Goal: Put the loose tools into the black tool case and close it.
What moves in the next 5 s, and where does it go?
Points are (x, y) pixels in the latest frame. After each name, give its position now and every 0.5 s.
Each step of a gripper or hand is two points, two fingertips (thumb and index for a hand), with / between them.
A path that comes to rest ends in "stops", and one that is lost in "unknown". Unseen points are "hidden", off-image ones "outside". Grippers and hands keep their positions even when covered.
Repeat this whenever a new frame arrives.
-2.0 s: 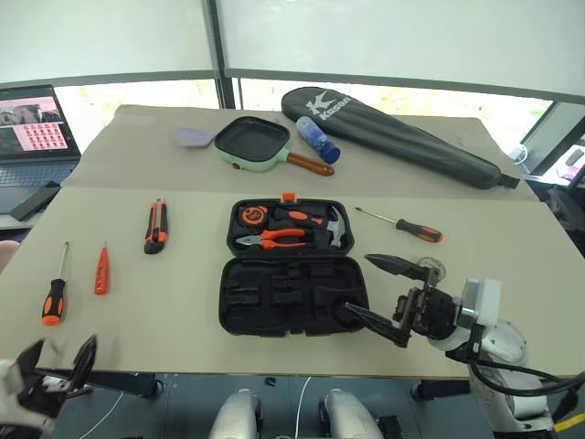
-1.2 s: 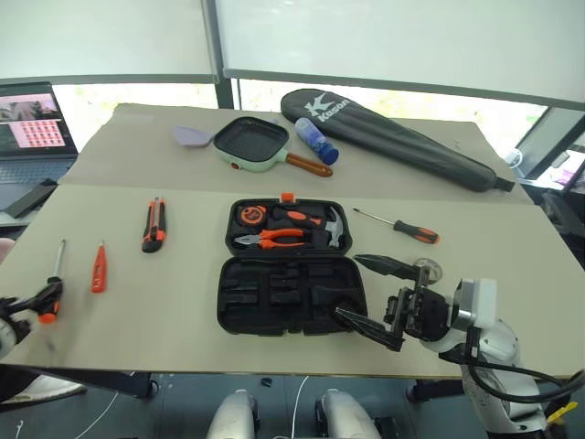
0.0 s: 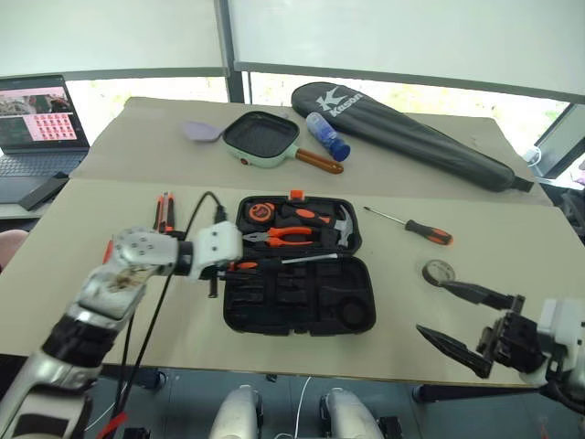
black and orange screwdriver: (274, 262) (281, 265) (289, 262) (289, 262) (292, 265) (286, 265) (282, 265) (281, 265) (279, 266) (276, 266) (281, 265)
black and orange screwdriver: (416, 228) (413, 226) (417, 228) (418, 228) (419, 230) (412, 227) (408, 226) (398, 229) (369, 237) (339, 245) (311, 267)
orange voltage tester pen: (107, 257) (107, 263) (113, 262) (114, 261) (121, 262) (112, 265) (107, 268) (105, 268) (101, 270) (96, 273) (103, 269)
orange and black utility knife: (165, 219) (162, 221) (168, 219) (168, 219) (173, 222) (165, 225) (160, 226) (159, 226) (154, 227) (150, 228) (157, 225)
roll of black tape: (438, 273) (435, 271) (439, 273) (440, 273) (441, 274) (435, 271) (431, 269) (432, 269) (429, 268) (427, 266) (433, 269)
left gripper: (277, 261)/(279, 266) (283, 261)/(283, 269) (291, 248)/(291, 271) (289, 255)/(290, 261) (296, 261)/(296, 265) (262, 250)/(268, 267) (219, 235)/(234, 270) (222, 234)/(237, 269) (224, 245)/(236, 283) (226, 256)/(236, 297) (223, 273)/(231, 316)
right gripper: (438, 283)/(416, 326) (448, 284)/(424, 324) (446, 284)/(423, 324) (436, 284)/(413, 324) (431, 293)/(408, 330) (484, 290)/(451, 316) (501, 265)/(466, 284) (443, 221)/(421, 241) (401, 230)/(389, 248) (358, 240)/(358, 255) (331, 257)/(331, 273)
human hand: outside outside outside outside (22, 193)/(32, 192) (3, 182)/(11, 178) outside outside outside outside outside

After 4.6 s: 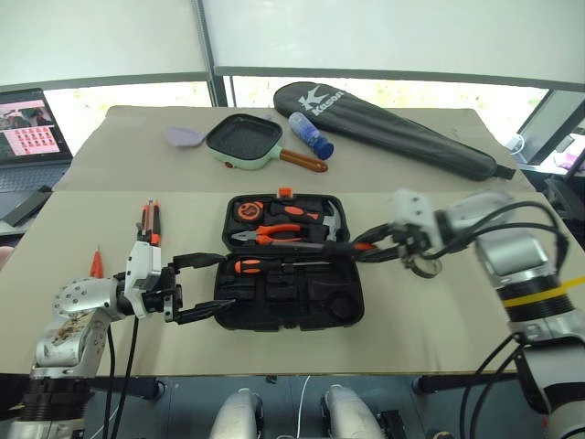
black and orange screwdriver: (333, 247) (306, 272) (318, 274) (315, 275) (313, 275) (309, 276) (311, 276) (310, 275) (310, 277) (315, 277) (315, 277)
orange voltage tester pen: (95, 273) (105, 268) (105, 268) (103, 269) (101, 270) (100, 271) (100, 270) (100, 269) (99, 269) (126, 226) (198, 246)
orange and black utility knife: (149, 229) (159, 224) (159, 224) (157, 225) (155, 225) (154, 227) (154, 226) (154, 226) (153, 226) (159, 222) (160, 223)
left gripper: (227, 258)/(236, 300) (222, 276)/(229, 320) (221, 274)/(230, 318) (221, 274)/(231, 317) (220, 274)/(231, 316) (191, 283)/(208, 319) (83, 298)/(120, 309) (60, 274)/(99, 264) (91, 272)/(112, 266) (123, 224)/(135, 228) (197, 243)/(201, 253)
right gripper: (350, 241)/(352, 256) (326, 261)/(325, 277) (336, 259)/(336, 285) (324, 260)/(324, 281) (308, 268)/(308, 273) (318, 261)/(316, 272) (379, 240)/(365, 278) (393, 243)/(371, 296) (374, 231)/(353, 286) (402, 249)/(381, 304) (408, 256)/(390, 310)

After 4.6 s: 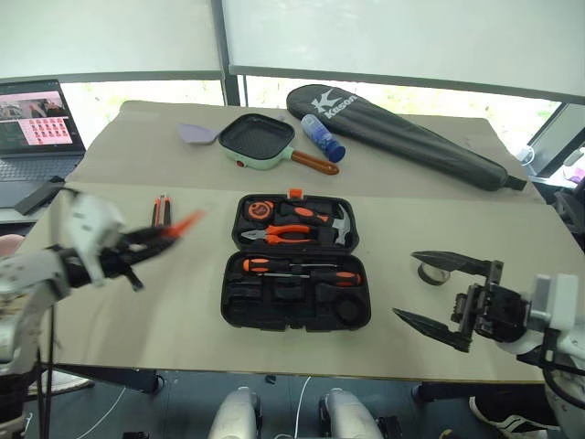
orange voltage tester pen: (170, 231) (205, 250) (241, 269) (270, 284) stops
left gripper: (172, 229)/(177, 238) (203, 247)/(206, 256) (234, 265)/(235, 275) (261, 279)/(261, 291) (268, 279)/(268, 289) (274, 278)/(274, 286) (279, 278)/(279, 284) (275, 275)/(275, 280) (194, 285)/(211, 288) (84, 279)/(126, 279) (116, 236)/(149, 234)
right gripper: (410, 254)/(392, 309) (408, 256)/(390, 310) (405, 258)/(387, 312) (400, 260)/(382, 314) (394, 262)/(377, 316) (389, 265)/(373, 318) (384, 267)/(369, 320) (383, 264)/(367, 316) (390, 265)/(372, 314) (402, 261)/(379, 308) (396, 247)/(372, 294)

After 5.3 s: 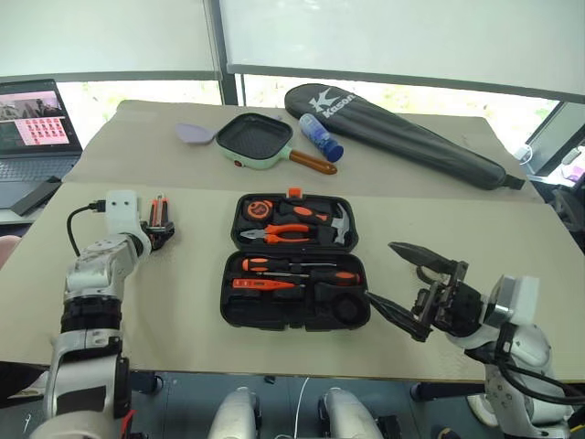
orange voltage tester pen: (265, 284) (265, 284) (267, 284) (269, 282) (272, 280) stops
orange and black utility knife: (158, 223) (167, 224) (243, 257) (268, 283) (282, 291) (292, 290) (291, 296) (289, 301) stops
left gripper: (149, 225)/(173, 226) (159, 228)/(179, 229) (234, 252)/(239, 273) (257, 274)/(265, 298) (273, 281)/(277, 308) (282, 277)/(285, 308) (286, 274)/(287, 303) (290, 270)/(289, 298) (296, 291)/(296, 301) (301, 295)/(301, 301) (288, 267)/(296, 291)
right gripper: (388, 243)/(365, 292) (397, 256)/(373, 305) (435, 294)/(415, 348) (437, 308)/(418, 363) (431, 314)/(413, 368) (427, 319)/(409, 372) (427, 314)/(410, 365) (427, 308)/(410, 357) (422, 302)/(405, 349) (417, 303)/(400, 350) (456, 292)/(431, 329)

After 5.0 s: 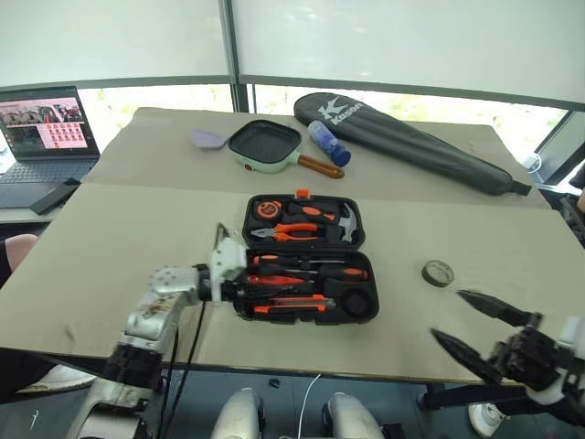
black and orange screwdriver: (292, 261) (284, 262) (284, 262) (286, 262) (286, 262) (289, 262) (287, 262) (286, 262) (285, 270) stops
black and orange screwdriver: (323, 273) (315, 272) (315, 272) (317, 273) (317, 273) (320, 273) (319, 273) (318, 273) (319, 283) (319, 290) (321, 290)
orange voltage tester pen: (277, 280) (269, 282) (268, 283) (269, 283) (268, 282) (271, 282) (270, 282) (270, 282) (267, 290) (266, 294) (267, 294)
orange and black utility knife: (292, 305) (286, 305) (286, 305) (287, 306) (287, 307) (290, 306) (289, 306) (288, 306) (284, 316) (282, 320) (283, 322)
roll of black tape: (438, 273) (429, 268) (426, 267) (424, 268) (388, 275) (358, 301) (355, 302) (353, 303) (352, 316) (351, 324) (353, 326)
black tool case: (304, 261) (297, 261) (296, 261) (298, 261) (298, 261) (301, 261) (300, 261) (299, 261) (298, 270) stops
left gripper: (288, 267)/(296, 291) (231, 255)/(236, 293) (233, 251)/(237, 294) (250, 253)/(252, 300) (254, 258)/(256, 307) (251, 264)/(251, 308) (240, 254)/(240, 278) (229, 243)/(229, 247) (215, 249)/(223, 256) (214, 247)/(226, 257) (259, 232)/(252, 239)
right gripper: (456, 292)/(431, 329) (538, 307)/(497, 332) (496, 279)/(468, 298) (441, 271)/(429, 282) (387, 277)/(381, 287) (357, 298)/(351, 310) (357, 271)/(354, 279) (356, 244)/(356, 248) (376, 250)/(370, 259) (380, 253)/(369, 266) (348, 243)/(351, 250)

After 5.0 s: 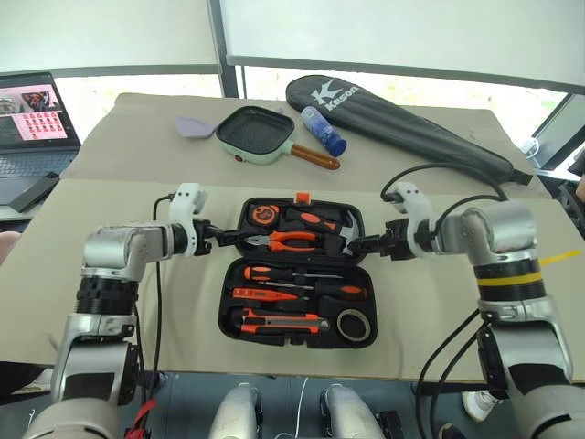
black and orange screwdriver: (285, 274) (286, 272) (278, 254) hidden hidden hidden hidden hidden hidden hidden hidden
black and orange screwdriver: (321, 290) (322, 287) (312, 268) hidden hidden hidden hidden hidden hidden hidden hidden
orange voltage tester pen: (267, 294) (268, 292) (260, 274) hidden hidden hidden hidden hidden hidden hidden hidden
orange and black utility knife: (283, 322) (283, 317) (276, 300) hidden hidden hidden hidden hidden hidden hidden hidden
roll of black tape: (353, 326) (352, 321) (343, 302) hidden hidden hidden hidden hidden hidden hidden hidden
black tool case: (299, 274) (300, 272) (292, 237) (286, 296) (290, 294) (284, 278) (288, 263) (286, 261) (284, 261) stops
left gripper: (259, 232)/(252, 239) (253, 231)/(247, 237) (225, 208)/(229, 213) (199, 262)/(212, 282) (202, 244)/(205, 248) (216, 259)/(217, 265) (222, 246)/(222, 249) (271, 240)/(271, 243) (286, 242)/(286, 245) (285, 244)/(285, 247) (284, 247)/(284, 251)
right gripper: (348, 243)/(351, 250) (358, 240)/(361, 245) (362, 216)/(361, 222) (367, 266)/(360, 289) (370, 334)/(370, 338) (340, 296)/(340, 299) (346, 274)/(346, 278) (333, 293)/(333, 296) (322, 292)/(322, 295) (317, 287)/(317, 290) (316, 282)/(316, 285)

